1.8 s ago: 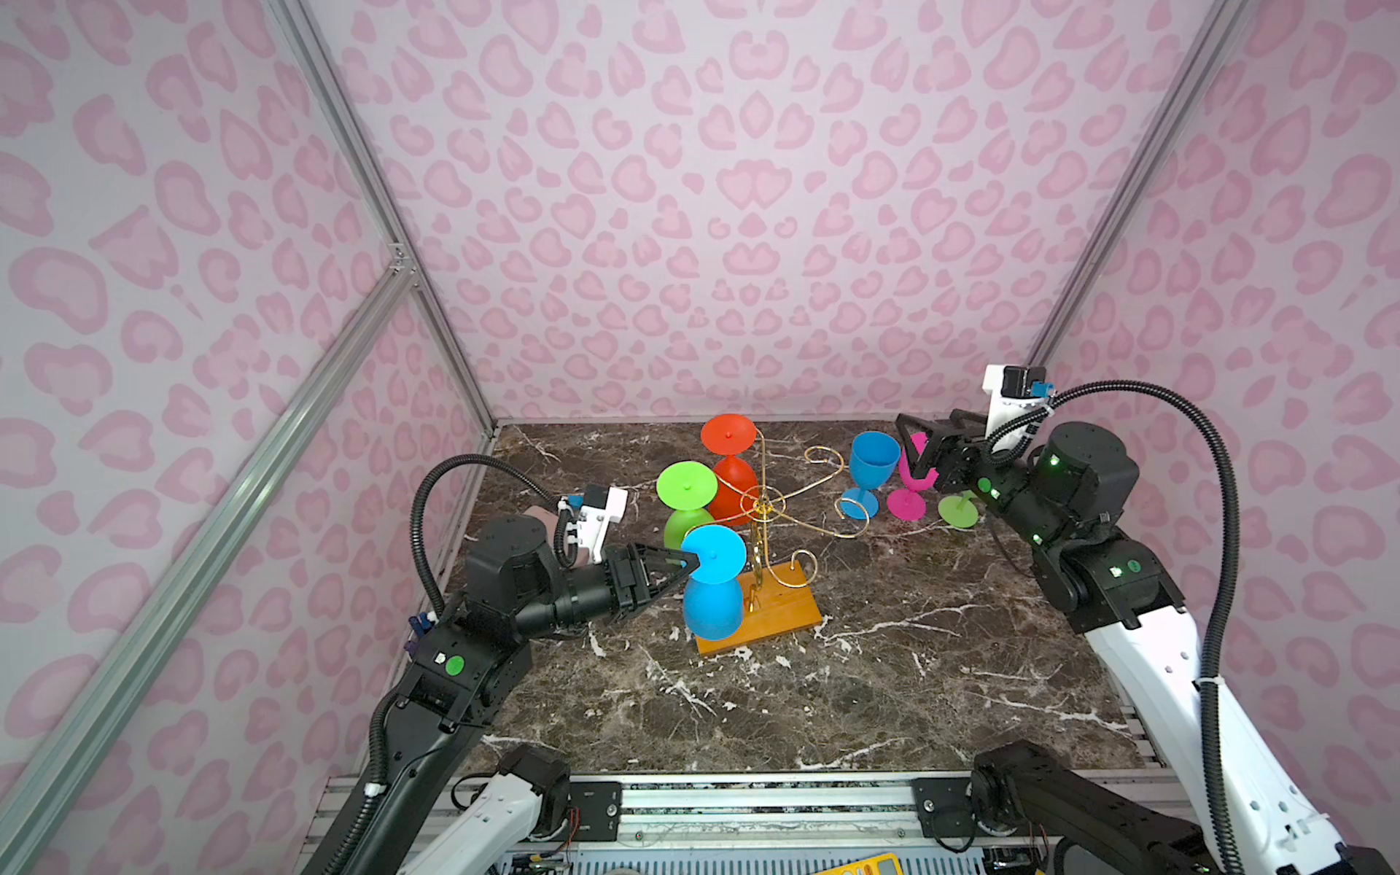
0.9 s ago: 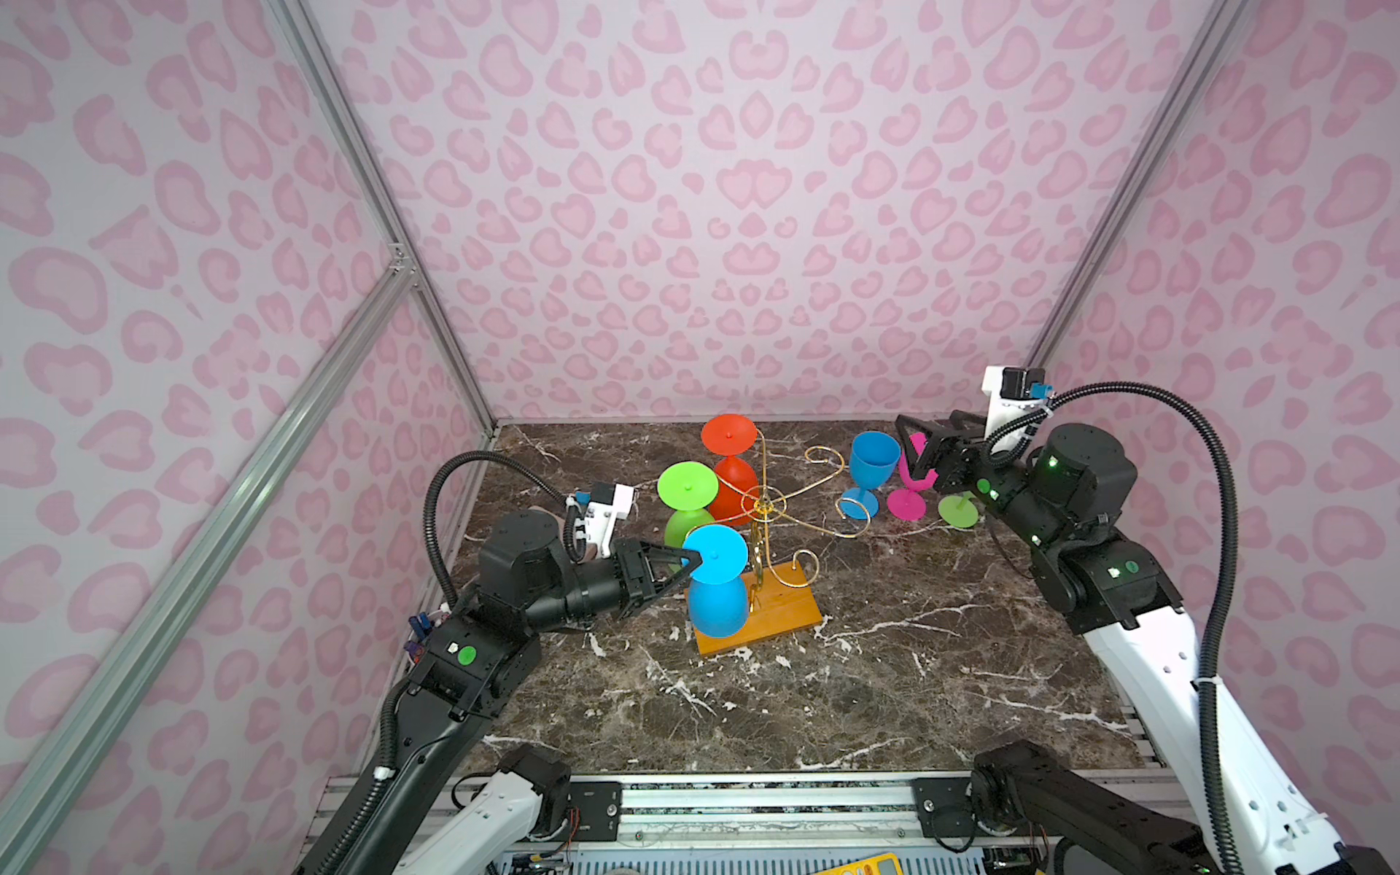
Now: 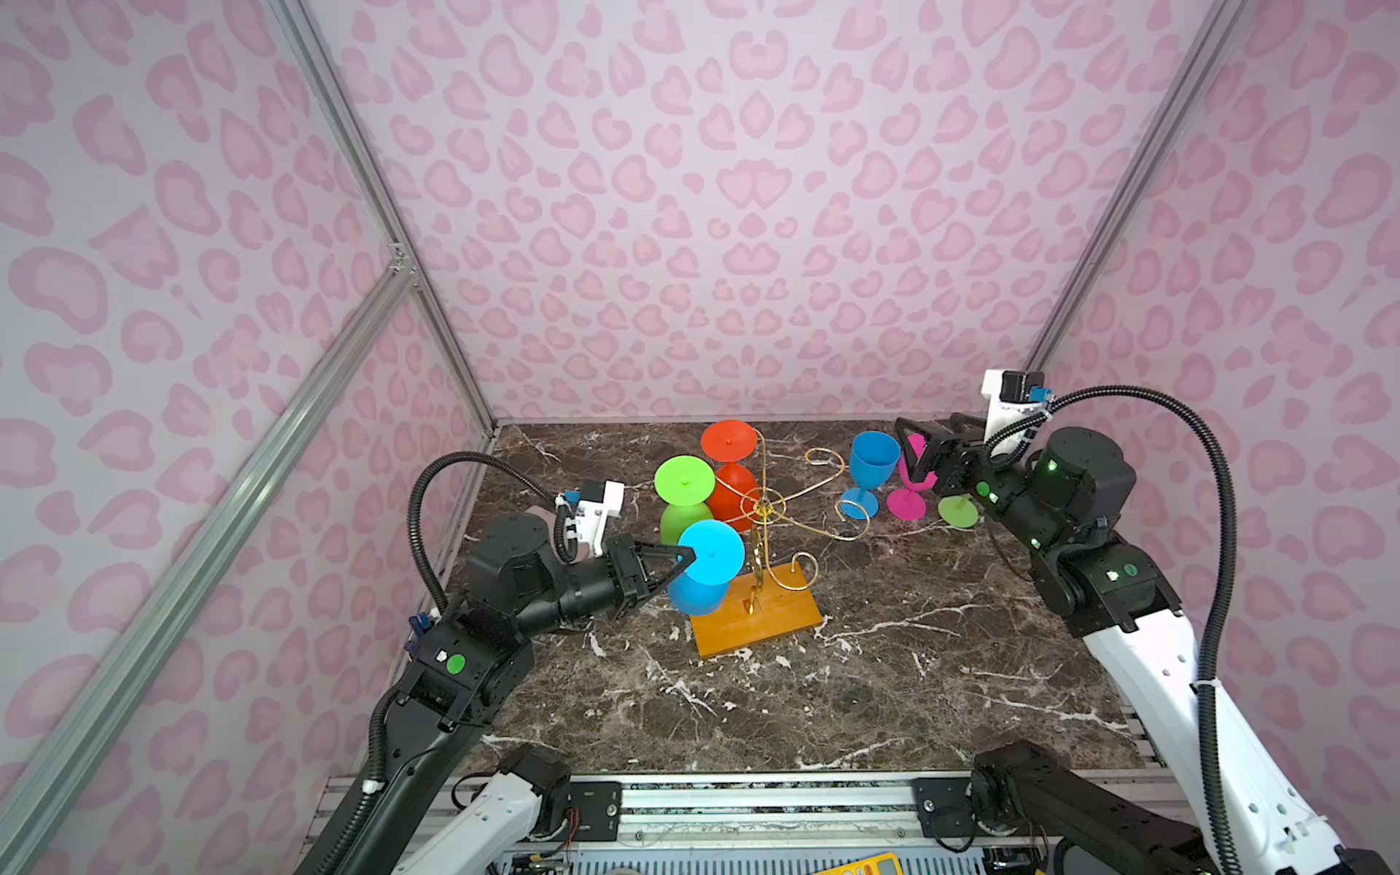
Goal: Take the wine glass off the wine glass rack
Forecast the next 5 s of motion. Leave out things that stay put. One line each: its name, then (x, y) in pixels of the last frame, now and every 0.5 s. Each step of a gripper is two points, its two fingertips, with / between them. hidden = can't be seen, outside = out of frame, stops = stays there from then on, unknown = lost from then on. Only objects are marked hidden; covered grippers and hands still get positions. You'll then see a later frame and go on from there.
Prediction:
blue wine glass: (702, 575) (702, 571) (698, 565) (687, 560) (683, 554) (693, 549) (704, 552) stops
robot's left gripper: (692, 555)/(693, 554) (689, 550)/(689, 548) (686, 542)/(687, 541) (673, 542)/(674, 541) (674, 533)/(675, 532) (683, 524)/(684, 522) (698, 531)/(699, 530) stops

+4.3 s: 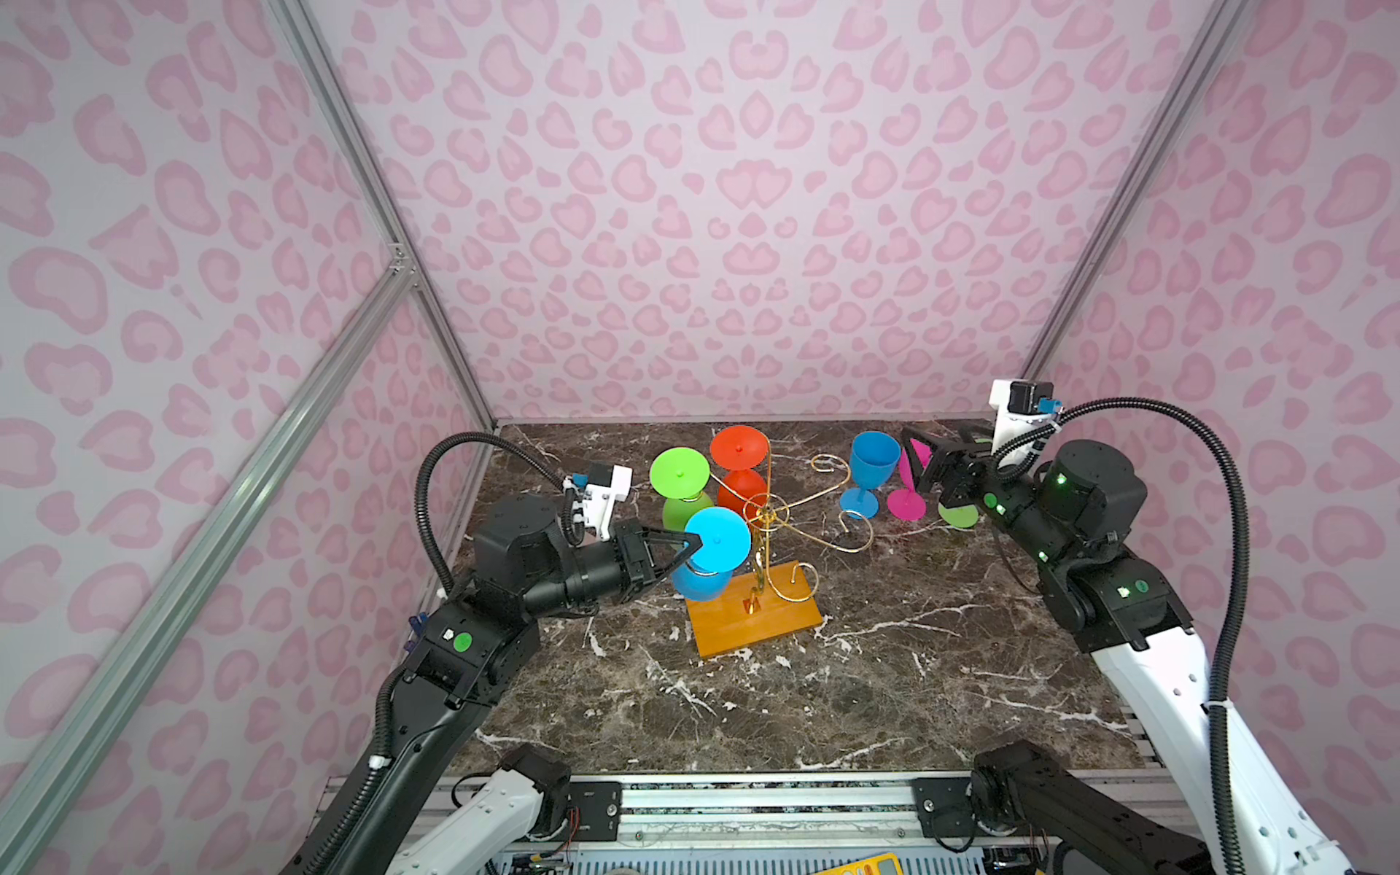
blue wine glass: (707, 560) (707, 556) (708, 552) (709, 552) (712, 568) (709, 581) (705, 591) (711, 597) (724, 569) (744, 494) (760, 445)
robot's left gripper: (699, 542)/(700, 541) (696, 537)/(697, 536) (694, 534)/(695, 532) (705, 530)/(706, 529) (708, 547)/(709, 547) (702, 564)/(703, 563) (684, 580)/(685, 580) (684, 590)/(685, 590) (680, 585)/(680, 585) (688, 506)/(688, 505) (727, 395)/(727, 394)
robot's right gripper: (905, 430)/(958, 426) (906, 431)/(961, 426) (908, 432)/(964, 427) (910, 433)/(965, 428) (910, 433)/(966, 428) (908, 433)/(963, 429) (909, 434)/(964, 429) (913, 433)/(969, 427) (916, 429)/(973, 423) (907, 428)/(960, 406) (869, 461)/(912, 388)

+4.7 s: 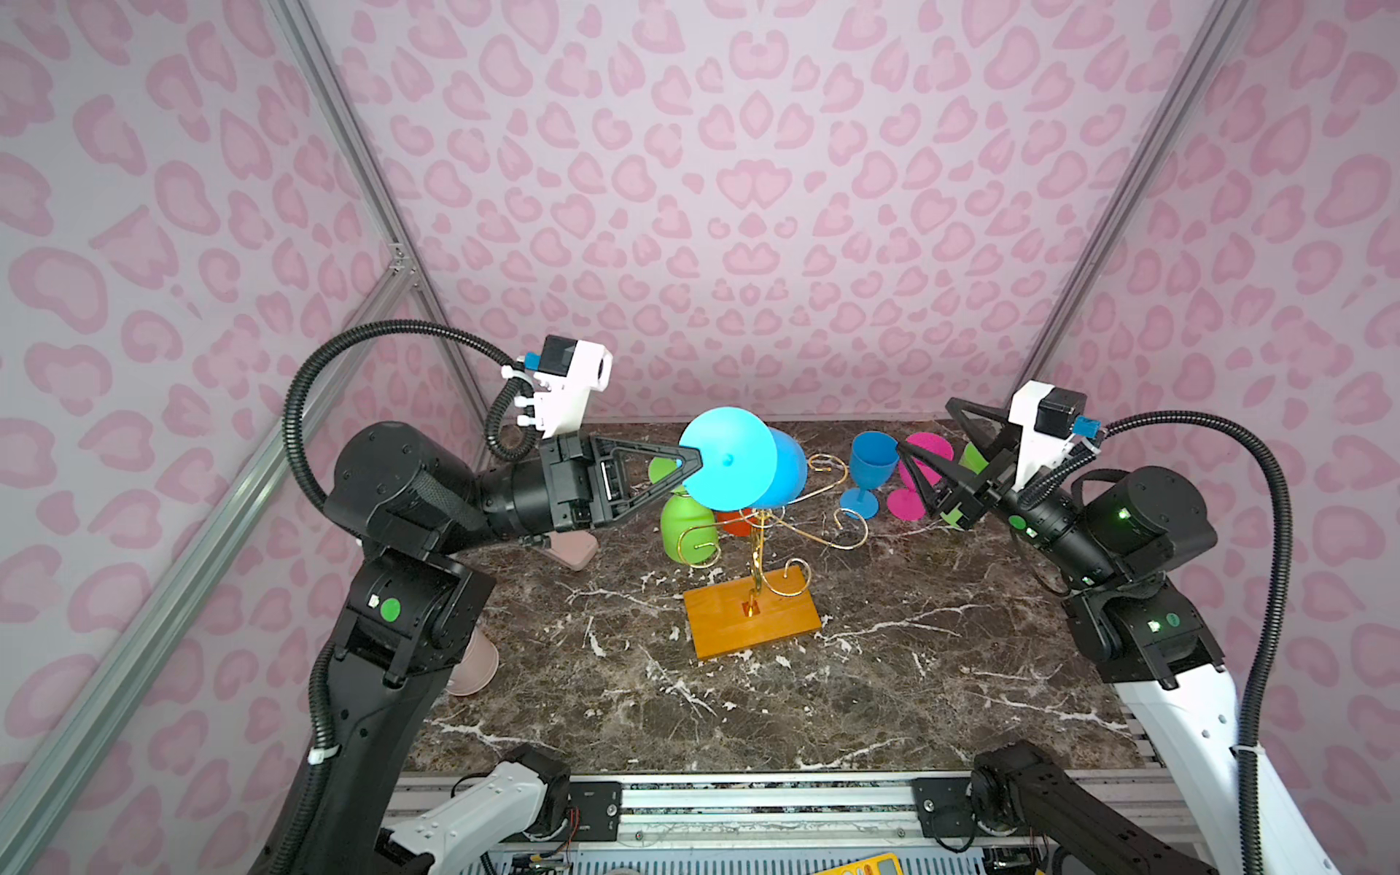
blue wine glass: (752, 464) (765, 432) (778, 400) (788, 372) (798, 362) (840, 344) (879, 339) (845, 360) (809, 382) (800, 387) (796, 387)
robot's left gripper: (701, 458)/(700, 457) (736, 367)/(736, 366) (744, 353)/(743, 351) (744, 354)/(744, 352) (744, 347)/(744, 346) (738, 347)/(734, 333) (687, 311)/(705, 320) (720, 322)/(744, 361) (736, 325)/(754, 363) (745, 335)/(755, 357) (747, 344)/(749, 347)
robot's right gripper: (900, 442)/(947, 403) (838, 452)/(878, 377) (782, 427)/(819, 355) (763, 408)/(803, 346) (766, 402)/(801, 350) (808, 373)/(851, 334) (853, 386)/(897, 357) (823, 399)/(862, 371) (788, 427)/(823, 396) (768, 443)/(800, 411) (765, 446)/(803, 409)

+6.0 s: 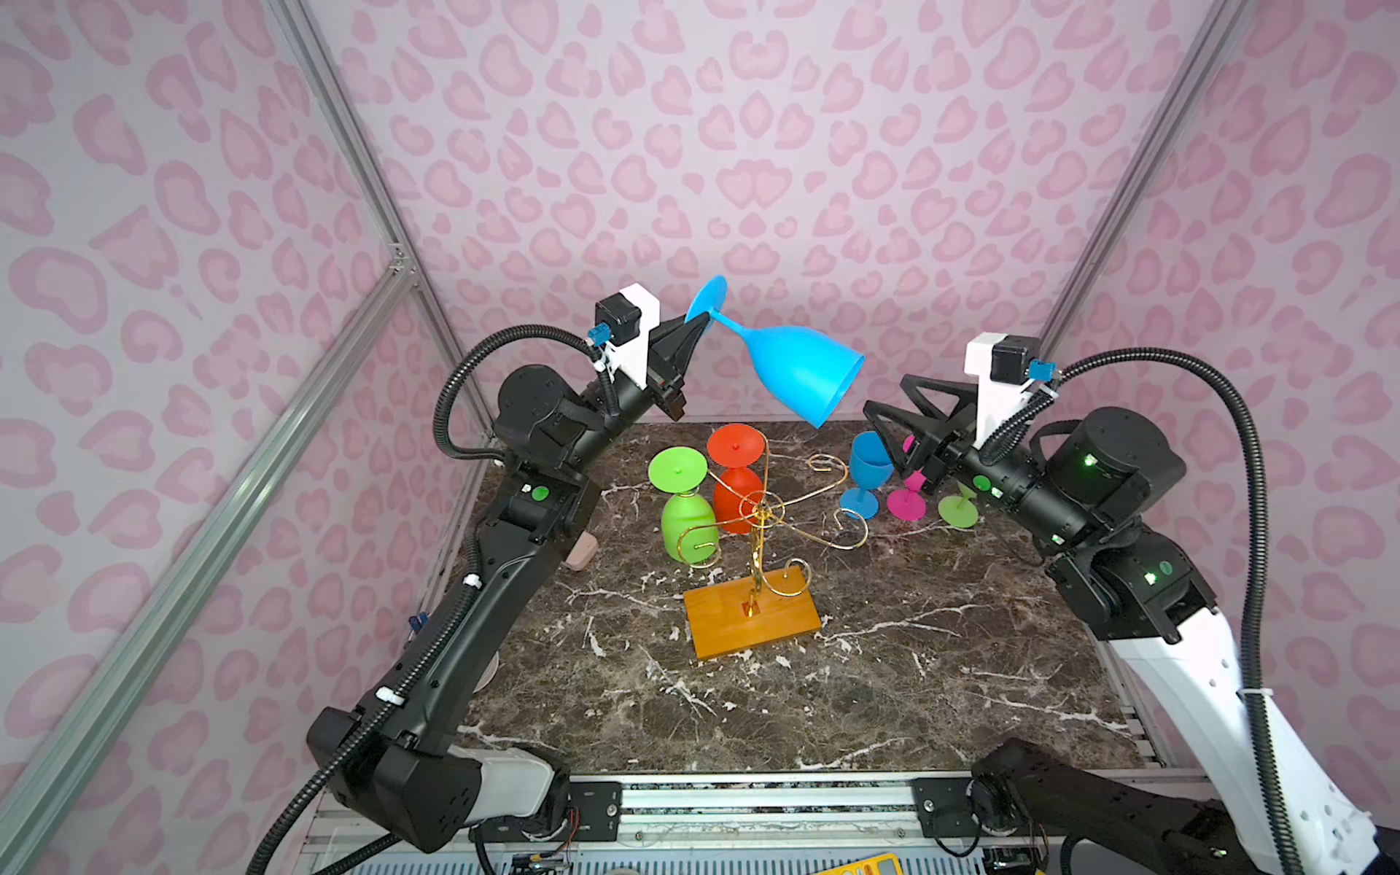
blue wine glass: (785, 357) (781, 359) (801, 350) (920, 376) (929, 450) (899, 512) (856, 490) (825, 481) (812, 490) stops
robot's left gripper: (704, 313)/(706, 315) (703, 315)/(705, 317) (699, 318)/(712, 329) (627, 306)/(684, 332) (526, 359)/(603, 367) (507, 400)/(585, 402) (494, 419)/(571, 415) (485, 428)/(561, 420) (480, 431)/(555, 421) (480, 434)/(553, 421) (515, 439)/(571, 426)
robot's right gripper: (868, 404)/(902, 381) (831, 363)/(851, 349) (840, 354)/(842, 352) (979, 377)/(981, 377) (977, 488)/(979, 488) (936, 514)/(938, 513) (885, 479)/(887, 479) (850, 467)/(851, 466) (841, 475)/(843, 474) (836, 466)/(844, 463) (857, 428)/(882, 424)

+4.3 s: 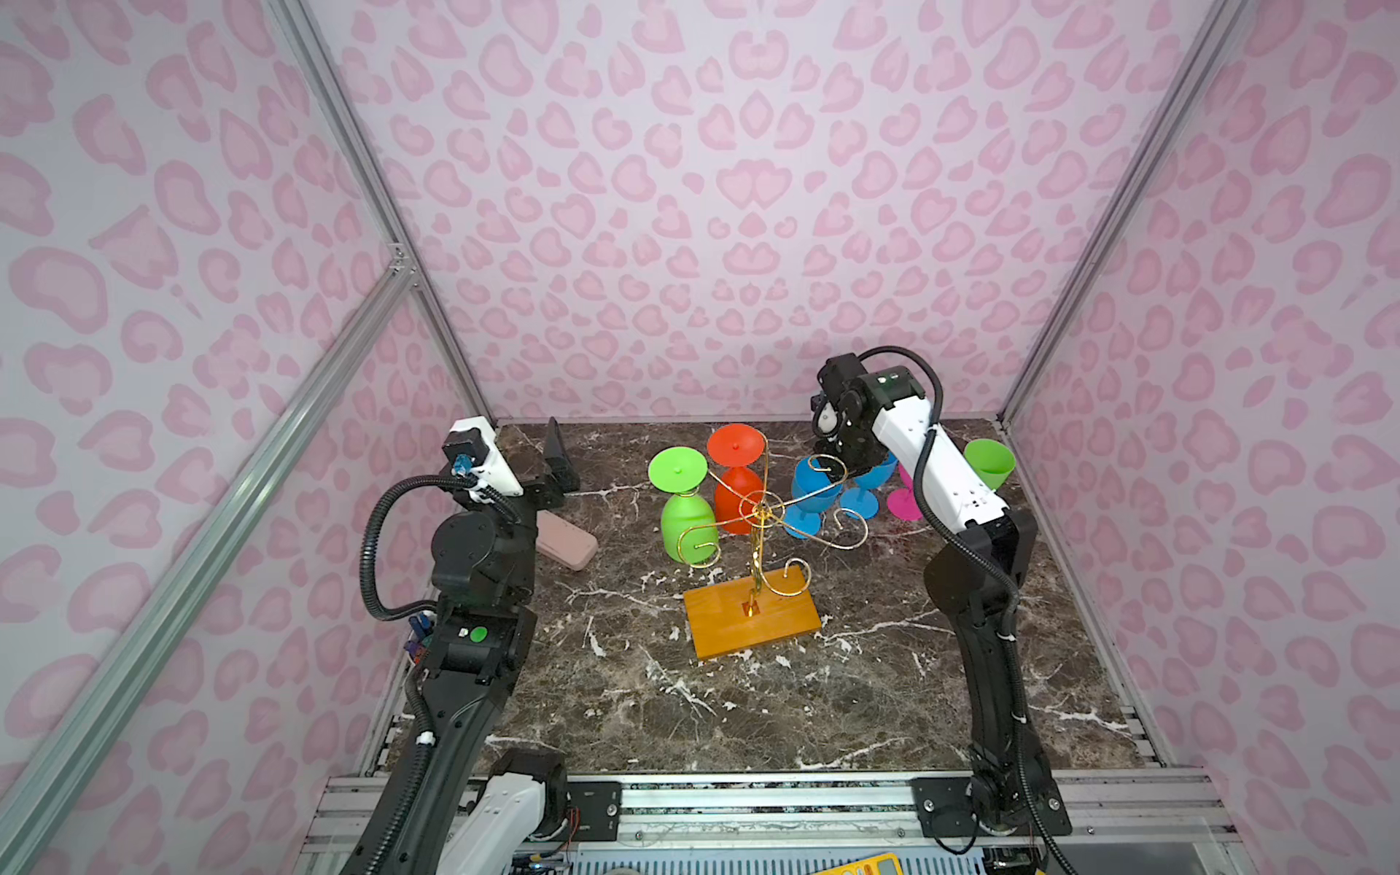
robot's left gripper: (479, 432)/(553, 421) (494, 438)/(559, 425) (566, 459)/(606, 446) (633, 475)/(652, 464) (652, 479)/(667, 467) (661, 475)/(672, 467) (664, 472)/(669, 467) (664, 468)/(667, 465) (666, 460)/(667, 459) (667, 456)/(668, 455) (676, 454)/(676, 453)
robot's right gripper: (836, 478)/(842, 475) (853, 434)/(868, 430) (879, 408)/(912, 405) (877, 412)/(916, 406) (877, 418)/(917, 412) stops

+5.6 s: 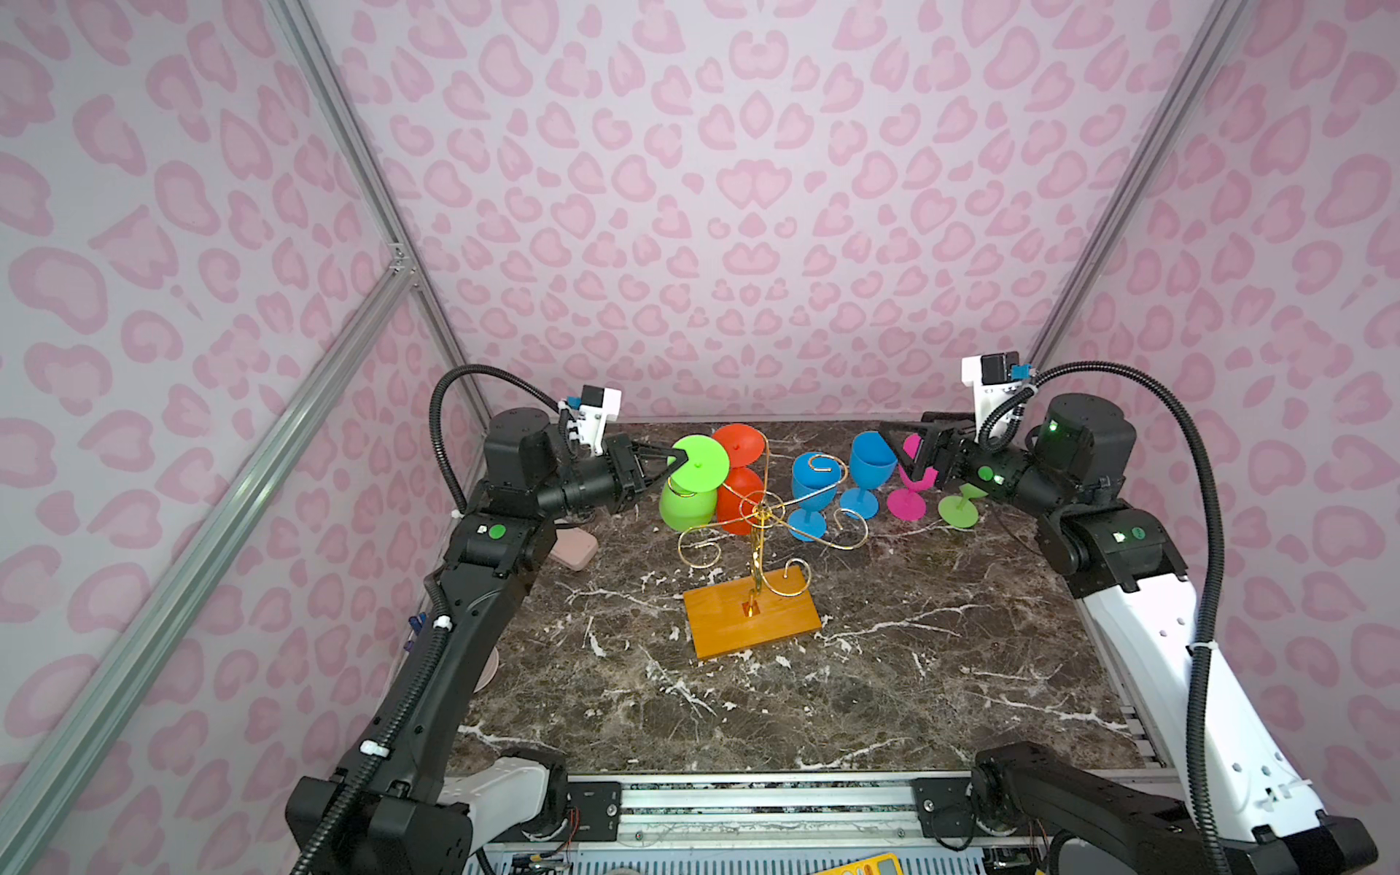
green wine glass: (691, 488) (700, 501) (681, 518) (628, 506) (621, 416) (648, 326) (745, 320) (785, 332) (794, 332) (820, 321) (873, 293)
robot's left gripper: (684, 457)/(685, 456) (692, 470)/(692, 469) (677, 493)/(678, 492) (621, 489)/(621, 488) (551, 398)/(551, 396) (600, 291)/(600, 290) (709, 282)/(708, 280) (748, 294)/(747, 292) (756, 295)/(755, 293) (761, 301)/(755, 285) (749, 291)/(754, 288)
robot's right gripper: (882, 426)/(923, 417) (882, 427)/(923, 419) (883, 427)/(923, 418) (884, 427)/(925, 418) (894, 414)/(936, 403) (851, 384)/(892, 355) (787, 407)/(836, 344) (769, 379)/(825, 315) (770, 367)/(819, 313) (790, 359)/(828, 320) (869, 360)/(912, 336)

